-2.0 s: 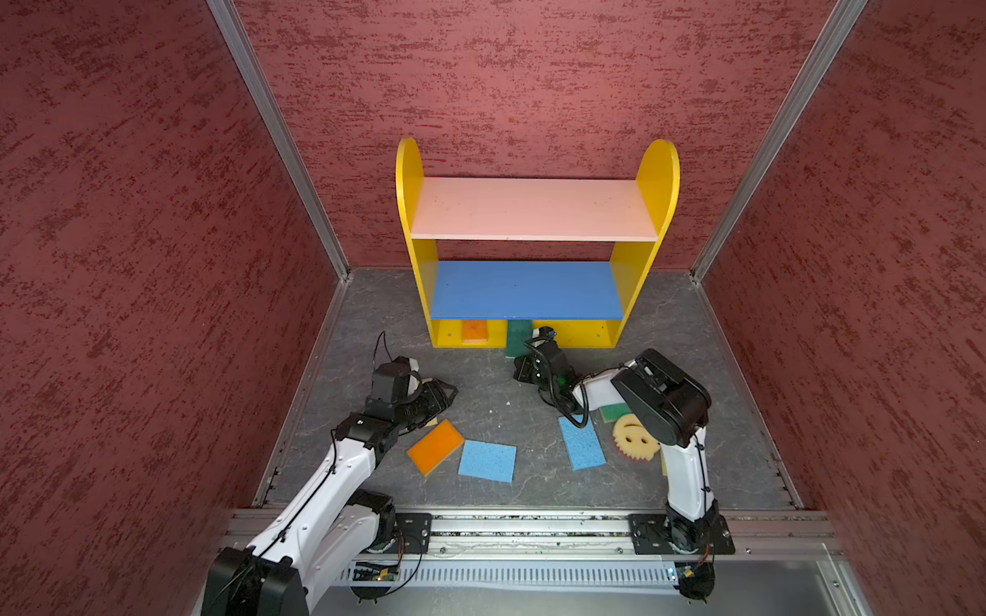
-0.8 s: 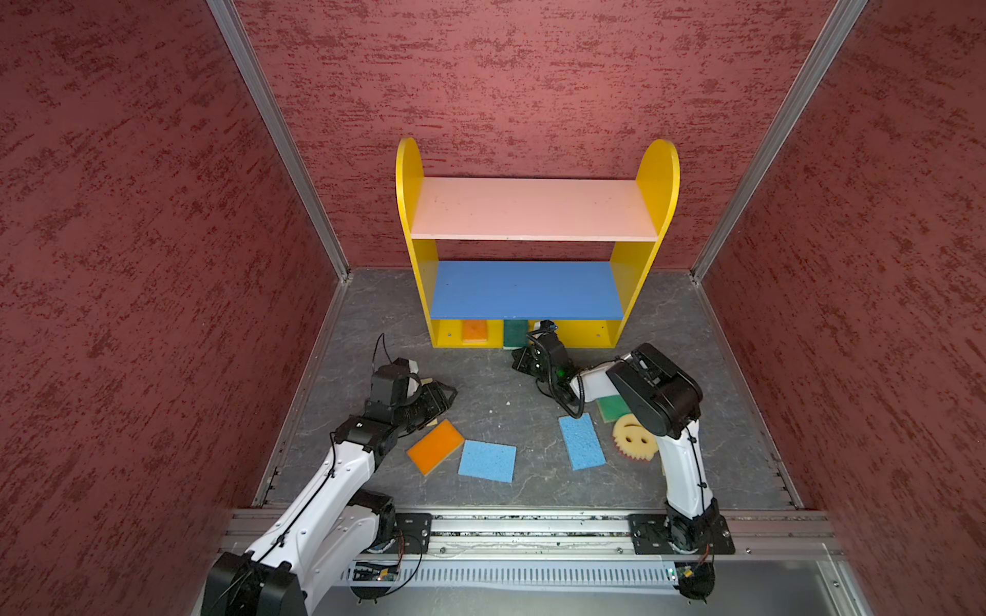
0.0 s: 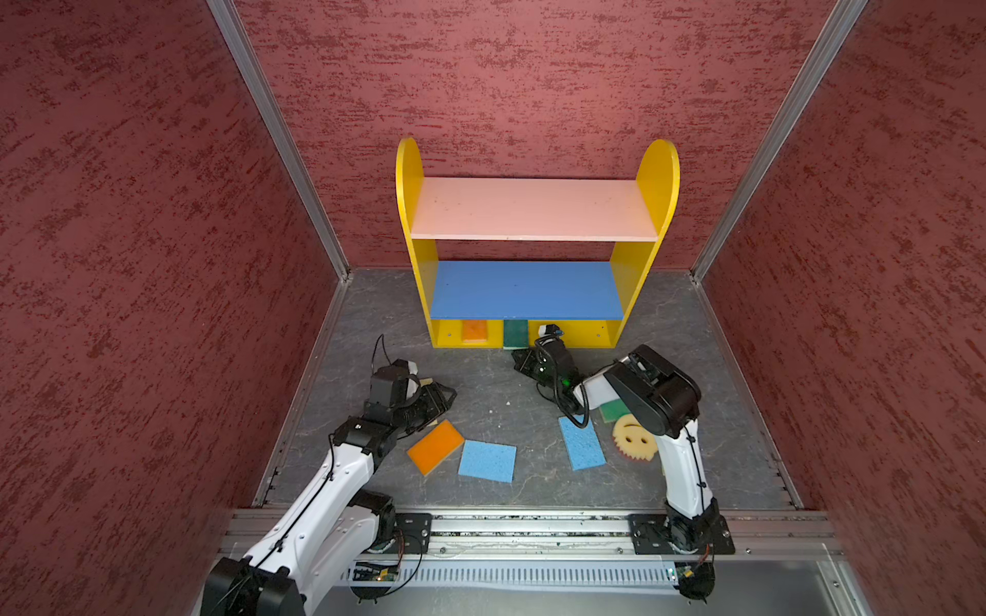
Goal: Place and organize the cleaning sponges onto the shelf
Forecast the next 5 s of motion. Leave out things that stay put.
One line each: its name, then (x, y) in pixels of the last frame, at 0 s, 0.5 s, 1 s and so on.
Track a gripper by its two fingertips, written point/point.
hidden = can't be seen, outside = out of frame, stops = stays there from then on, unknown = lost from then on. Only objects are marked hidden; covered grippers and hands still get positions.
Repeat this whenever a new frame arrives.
robot's left gripper: (439, 405)/(455, 393) (439, 408)/(455, 396) (439, 409)/(455, 396) (434, 407)/(451, 395) (421, 411)/(437, 398) (420, 416)/(436, 403) (421, 418)/(437, 405) (419, 414)/(436, 400) (411, 407)/(431, 392) (415, 415)/(425, 406) (425, 410)/(425, 409)
robot's right gripper: (515, 351)/(515, 351) (515, 342)/(515, 342) (515, 341)/(515, 341) (492, 356)/(492, 356) (470, 346)/(470, 346) (468, 341)/(468, 341) (467, 341)/(467, 341) (504, 365)/(505, 365) (548, 372)/(554, 373) (541, 377)/(541, 377) (521, 367)/(521, 367)

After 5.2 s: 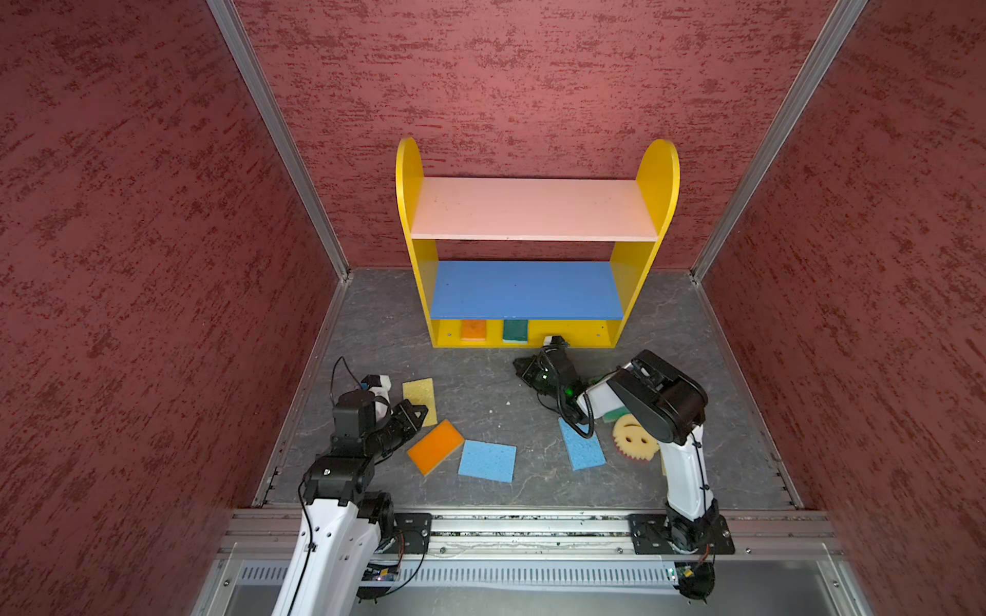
robot's right gripper: (517, 360)/(517, 360) (518, 343)/(518, 343) (520, 340)/(520, 340) (517, 338)/(517, 338) (526, 348)/(526, 348) (539, 345)/(540, 346) (529, 333)/(532, 337) (526, 331)/(529, 335) (528, 334)/(528, 334) stops

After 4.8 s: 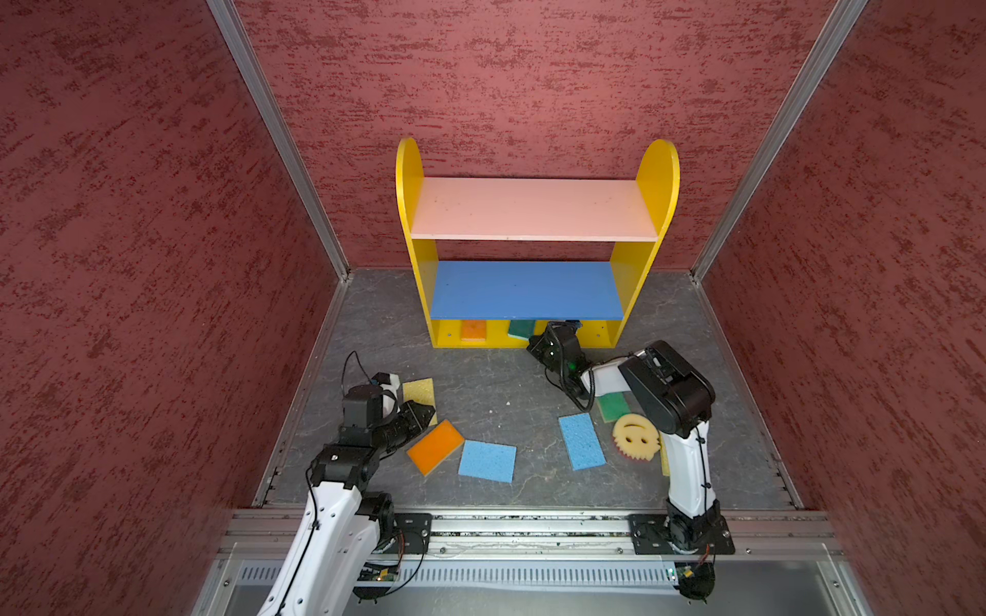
robot's right gripper: (533, 337)/(533, 337) (532, 344)/(532, 344) (534, 351)/(534, 351) (531, 346)/(531, 346) (529, 343)/(531, 344) (532, 343)/(539, 347) (520, 354)/(520, 354) (516, 351)/(516, 351) (516, 344)/(516, 344) stops

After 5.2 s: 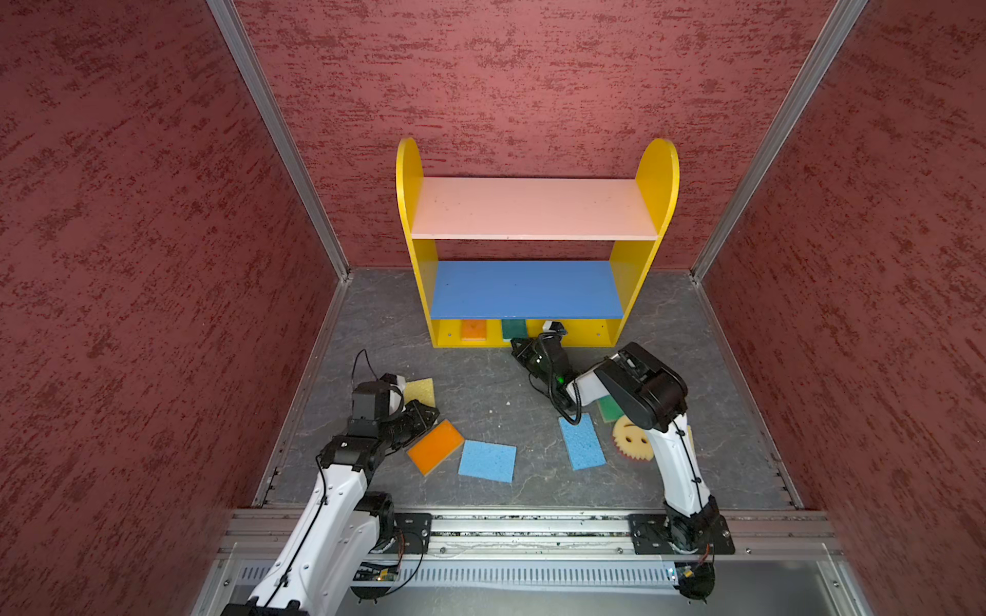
orange sponge: (436, 447) (436, 447) (436, 447) (436, 447) (438, 446) (441, 444) (445, 442) (450, 438) (451, 435) (458, 429) (474, 417)
robot's left gripper: (434, 415)/(439, 412) (434, 415)/(439, 411) (431, 417)/(441, 410) (420, 411)/(436, 399) (411, 412)/(428, 398) (423, 453)/(443, 439) (451, 438)/(473, 429) (492, 389)/(514, 385) (427, 433)/(458, 420) (440, 437)/(454, 430) (475, 407)/(483, 404)
robot's right gripper: (516, 338)/(516, 338) (514, 337)/(514, 337) (515, 346)/(515, 346) (491, 372)/(500, 371) (525, 395)/(536, 391) (561, 372)/(575, 371) (562, 371)/(576, 371) (564, 377)/(579, 378) (556, 373)/(571, 374) stops

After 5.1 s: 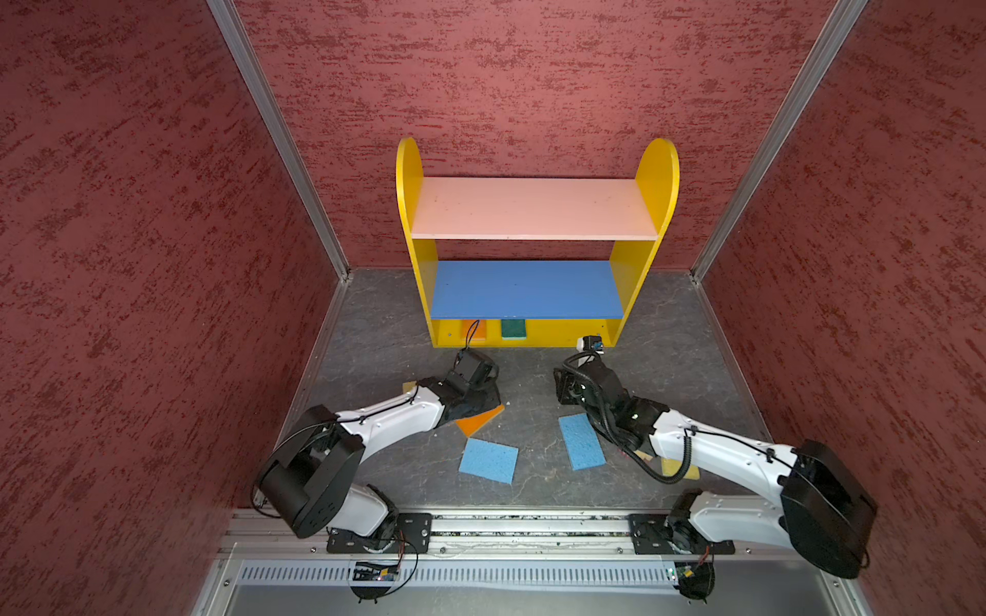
orange sponge: (478, 414) (479, 412) (486, 407) (504, 397) (507, 394) (507, 394) (506, 394) (522, 381) (544, 364) (565, 346) (564, 346)
robot's left gripper: (490, 398)/(496, 396) (476, 380)/(493, 374) (453, 421)/(471, 413) (502, 421)/(519, 417) (501, 400)/(519, 395) (448, 409)/(467, 399) (443, 419)/(462, 408) (437, 424)/(456, 412) stops
robot's right gripper: (556, 371)/(570, 371) (544, 385)/(559, 385) (532, 389)/(546, 389) (535, 386)/(547, 386) (541, 389)/(554, 390) (515, 392)/(529, 393) (513, 399)/(519, 399) (537, 380)/(537, 380) (576, 362)/(576, 362) (574, 349)/(576, 349) (574, 349)/(586, 350)

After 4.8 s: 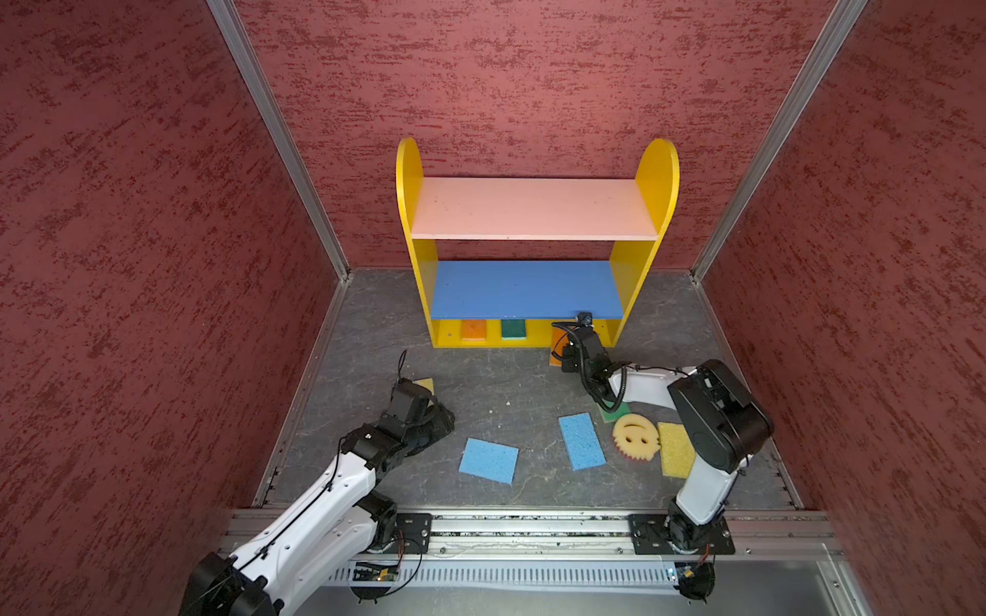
orange sponge: (564, 346) (565, 345) (562, 339) (561, 337) (561, 336) (561, 336) (561, 336) (561, 336) (557, 328) stops
bright green sponge: (610, 399) (610, 399) (610, 399) (610, 399) (610, 399) (610, 399) (610, 399) (610, 395) (606, 385) (603, 381) (601, 379)
robot's right gripper: (570, 347)/(581, 347) (566, 355)/(581, 358) (567, 355)/(576, 357) (567, 353)/(574, 354) (568, 343)/(580, 343) (574, 347)/(583, 348) (568, 366)/(568, 366) (571, 358)/(571, 358) (568, 346)/(568, 346) (562, 342)/(562, 342) (559, 340)/(559, 340)

